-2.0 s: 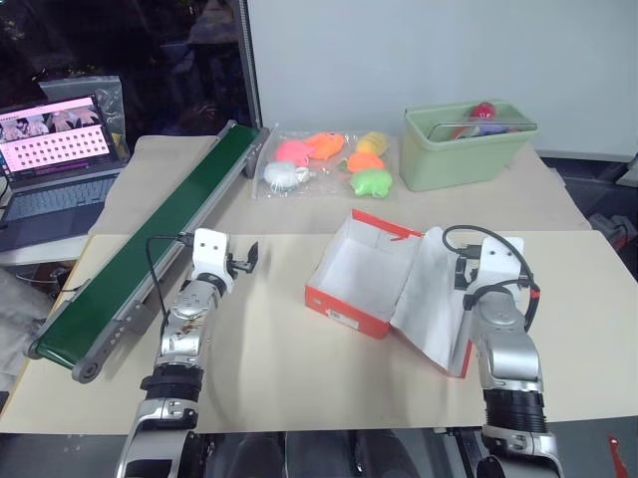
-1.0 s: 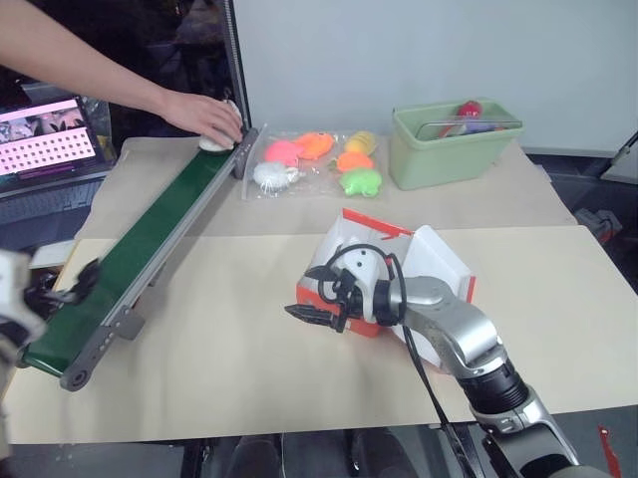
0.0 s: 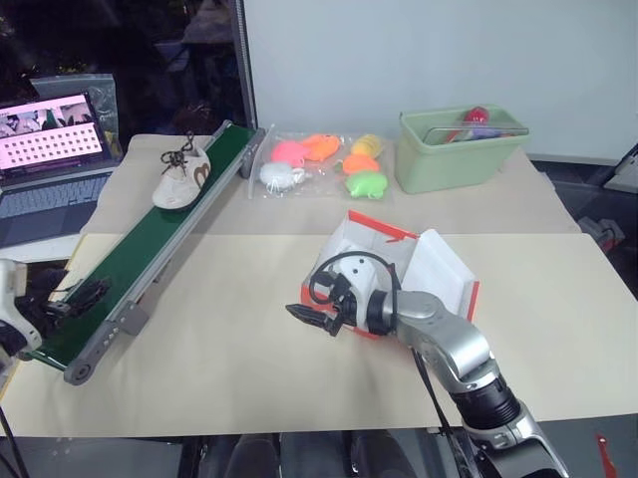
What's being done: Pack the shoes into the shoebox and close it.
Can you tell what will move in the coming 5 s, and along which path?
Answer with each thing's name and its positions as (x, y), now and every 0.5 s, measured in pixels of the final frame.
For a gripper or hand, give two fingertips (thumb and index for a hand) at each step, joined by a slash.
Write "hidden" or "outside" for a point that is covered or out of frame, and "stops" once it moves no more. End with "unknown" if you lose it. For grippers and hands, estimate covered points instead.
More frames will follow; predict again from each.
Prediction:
white shoe with brown laces: (181, 179) (152, 207) (116, 251) (98, 267) (80, 231) (189, 180) (293, 205) (331, 198) (376, 175) (421, 151) (404, 193)
left gripper: (68, 270)/(111, 282) (62, 245)/(105, 263) (73, 250)/(116, 267) (76, 269)/(120, 286) (62, 237)/(104, 245) (169, 195)/(215, 205) (269, 219)/(309, 235) (288, 222)/(324, 242) (284, 213)/(322, 238) (281, 205)/(319, 233) (303, 246)/(313, 292)
right gripper: (285, 307)/(309, 276) (287, 304)/(311, 274) (293, 304)/(319, 277) (296, 299)/(323, 273) (294, 296)/(322, 271) (301, 236)/(324, 234) (299, 201)/(309, 216) (304, 189)/(318, 205) (358, 167)/(370, 184) (411, 145)/(423, 163) (391, 187)/(401, 197)

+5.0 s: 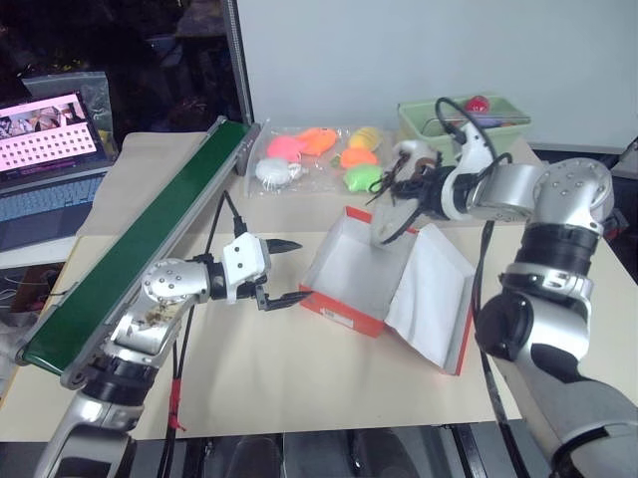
white shoe with brown laces: (404, 193) (391, 267) (391, 273) (392, 279) stops
white shoe with brown laces: hidden hidden hidden (52, 137) (196, 96) (230, 127) (210, 149) (183, 178) (153, 210) (132, 239) (181, 235)
red shoebox with hinged lid: (389, 287) (398, 289) stops
left gripper: (303, 246)/(313, 292) (321, 251)/(324, 301) (319, 252)/(323, 302) (320, 251)/(324, 302) (257, 192)/(287, 229) (126, 229)/(175, 236) (118, 247)/(159, 260) (93, 247)/(135, 261) (97, 247)/(138, 261) (109, 240)/(153, 254) (168, 227)/(212, 240)
right gripper: (391, 187)/(401, 197) (377, 261)/(391, 259) (376, 256)/(389, 252) (372, 247)/(384, 240) (344, 202)/(379, 175) (303, 284)/(323, 244) (291, 287)/(314, 251) (288, 286)/(313, 253) (292, 285)/(317, 252) (296, 280)/(322, 248) (299, 243)/(320, 230)
human hand: outside outside outside (46, 132)/(58, 121) (185, 93)/(196, 78) (221, 116)/(234, 115) (50, 151)/(66, 139) outside outside outside outside

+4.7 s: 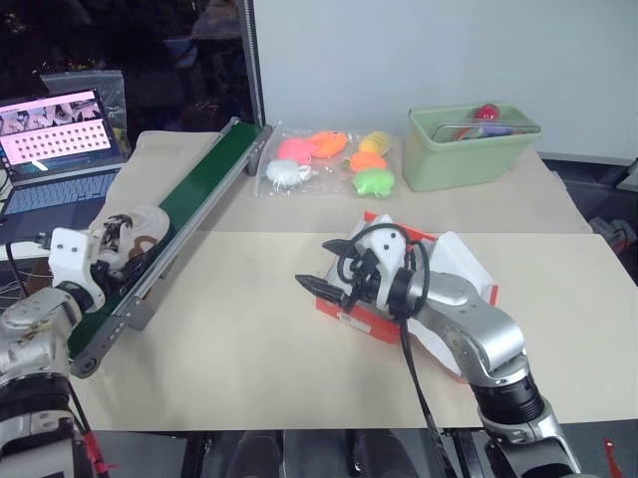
white shoe with brown laces: (132, 242) (214, 230) (297, 217) (279, 196) (287, 186) (300, 181) (302, 180) (303, 179) (336, 165) (380, 201) (371, 268)
left gripper: (116, 235)/(159, 247) (203, 221)/(247, 236) (291, 207)/(335, 224) (252, 203)/(292, 216) (258, 197)/(298, 211) (268, 195)/(310, 210) (273, 196)/(314, 213) (277, 198)/(317, 216) (280, 208)/(317, 237) (285, 229)/(306, 272) (298, 238)/(310, 287)
right gripper: (294, 277)/(321, 245) (303, 220)/(319, 220) (312, 163)/(318, 195) (307, 177)/(317, 206) (305, 186)/(317, 212) (305, 185)/(317, 210) (305, 177)/(318, 202) (305, 168)/(319, 194) (338, 152)/(350, 177) (377, 190)/(389, 204) (365, 256)/(378, 247)

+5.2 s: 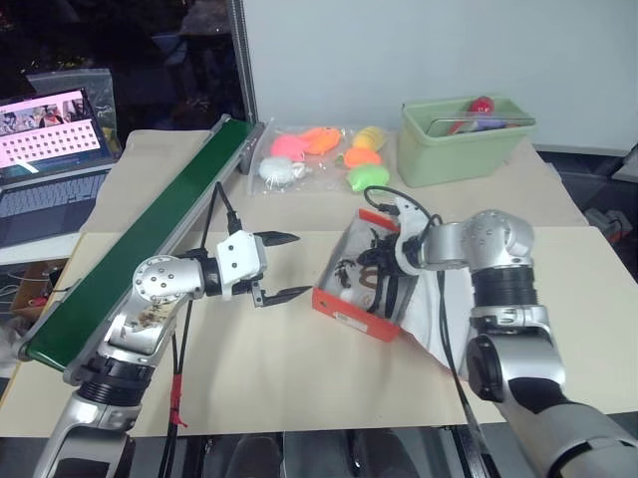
white shoe with brown laces: (392, 279) (392, 279) (391, 276) (389, 275) (389, 274) (395, 269) (398, 260) (400, 251) hidden hidden hidden
white shoe with brown laces: (363, 271) (355, 271) (355, 269) (353, 268) (353, 267) (361, 265) (368, 261) (375, 258) hidden hidden hidden
red shoebox with hinged lid: (402, 291) (402, 291) (404, 289) (404, 287) (405, 284) (410, 272) (412, 254) (414, 235) (395, 256) (396, 260) (396, 261)
left gripper: (300, 238)/(312, 287) (302, 235)/(314, 284) (307, 234)/(319, 283) (313, 233)/(323, 283) (315, 234)/(325, 283) (315, 231)/(327, 280) (317, 226)/(328, 275) (318, 220)/(330, 270) (318, 220)/(330, 269) (317, 221)/(331, 270) (283, 198)/(313, 233)
right gripper: (356, 260)/(370, 243) (348, 264)/(362, 239) (356, 231)/(368, 220) (376, 310)/(389, 305) (398, 358)/(411, 341) (427, 324)/(436, 306) (452, 277)/(461, 265) (477, 229)/(486, 223) (437, 207)/(442, 197) (382, 267)/(383, 244) (386, 247)/(390, 227)

